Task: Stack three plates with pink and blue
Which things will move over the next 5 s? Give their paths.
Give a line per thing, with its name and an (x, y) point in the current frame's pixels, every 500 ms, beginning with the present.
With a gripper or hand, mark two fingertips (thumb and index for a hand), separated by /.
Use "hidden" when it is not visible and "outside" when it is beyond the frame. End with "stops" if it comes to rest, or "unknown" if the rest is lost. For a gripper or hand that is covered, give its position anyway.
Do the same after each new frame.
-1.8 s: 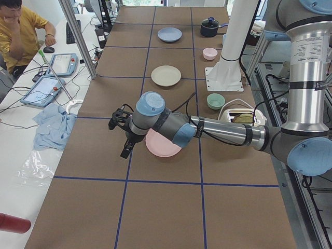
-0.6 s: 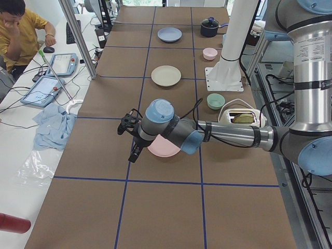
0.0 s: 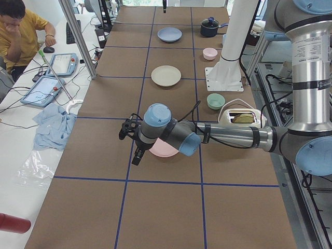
pink plate: (163, 142) (163, 142) (164, 141) (164, 141) (164, 141) (161, 127) (157, 110) (156, 96) (159, 87) (163, 79) (166, 72)
hand on the left: (8, 25)/(17, 25) (19, 48)/(25, 53) (29, 49)/(34, 54) (39, 47)/(43, 52) (49, 45)/(53, 50) stops
hand on the right: (46, 43)/(50, 45) (46, 43)/(50, 45) (49, 39)/(53, 41) (52, 35)/(56, 36) (55, 31)/(60, 31) (59, 28)/(64, 28) (64, 26)/(67, 25) (66, 25)/(70, 24) stops
robot's left gripper: (135, 161)/(142, 145) (146, 162)/(152, 147) (156, 163)/(161, 149) (163, 162)/(168, 149) (164, 160)/(167, 152) (163, 155)/(163, 154) (161, 141)/(161, 140) (153, 100)/(153, 99) (165, 79)/(165, 78) (165, 80)/(165, 80) (168, 80)/(168, 79)

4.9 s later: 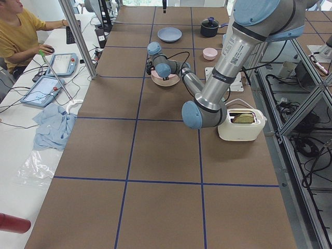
blue plate: (170, 34) (170, 34) (170, 34) (170, 34) (170, 34) (170, 34) (169, 35) (169, 35) (168, 36) (162, 44) (156, 53)
hand on the left: (50, 47)/(54, 50) (50, 47)/(54, 50) (50, 47)/(54, 50) (50, 47)/(54, 50) (37, 35)/(41, 36) (18, 16)/(20, 13) (16, 17)/(19, 13) (15, 18)/(17, 13) (14, 19)/(16, 13) (24, 29)/(28, 27) (37, 40)/(40, 42)
robot's left gripper: (168, 80)/(168, 79) (168, 80)/(168, 80) (168, 81)/(168, 81) (168, 82)/(168, 78) (163, 80)/(163, 75) (158, 82)/(158, 77) (157, 83)/(157, 78) (157, 83)/(157, 78) (157, 83)/(157, 78) (157, 82)/(157, 78) (157, 89)/(158, 84)
robot's right gripper: (166, 14)/(165, 11) (166, 15)/(165, 11) (166, 14)/(165, 11) (166, 15)/(165, 11) (167, 19)/(167, 15) (167, 25)/(167, 21) (167, 30)/(168, 28) (169, 32)/(169, 30) (169, 31)/(169, 31) (163, 32)/(163, 32) (156, 44)/(156, 44)

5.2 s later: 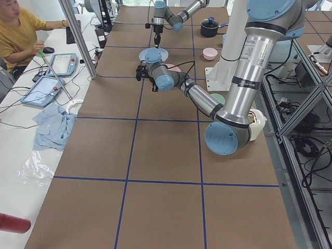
blue plate: (154, 56) (158, 61) (162, 66) (166, 71) (167, 71) stops
hand on the left: (40, 44)/(45, 47) (42, 44)/(46, 47) (44, 45)/(48, 48) (46, 46)/(50, 49) (46, 46)/(50, 49) (47, 46)/(51, 50) (47, 46)/(51, 50) (47, 46)/(51, 50) (47, 46)/(51, 50) (40, 49)/(44, 53) (30, 53)/(34, 57)
robot's left gripper: (157, 91)/(157, 87) (155, 94)/(156, 90) (154, 95)/(155, 91) (154, 95)/(155, 91) (154, 95)/(155, 91) (154, 95)/(155, 91) (154, 95)/(155, 91) (147, 107)/(148, 102) (130, 135)/(133, 130) (119, 162)/(123, 156) (118, 169)/(122, 162)
robot's right gripper: (158, 51)/(158, 51) (165, 63)/(166, 63) (171, 64)/(171, 64) (170, 64)/(170, 63) (170, 64)/(171, 63) (171, 64)/(171, 64) (167, 60)/(170, 58) (161, 47)/(164, 45) (161, 29)/(162, 26) (164, 16)/(163, 12) (165, 10)/(164, 6)

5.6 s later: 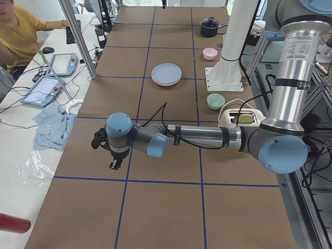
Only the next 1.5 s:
robot's left gripper: (119, 166)/(123, 158) (117, 167)/(124, 155) (116, 168)/(126, 152) (116, 168)/(126, 151)

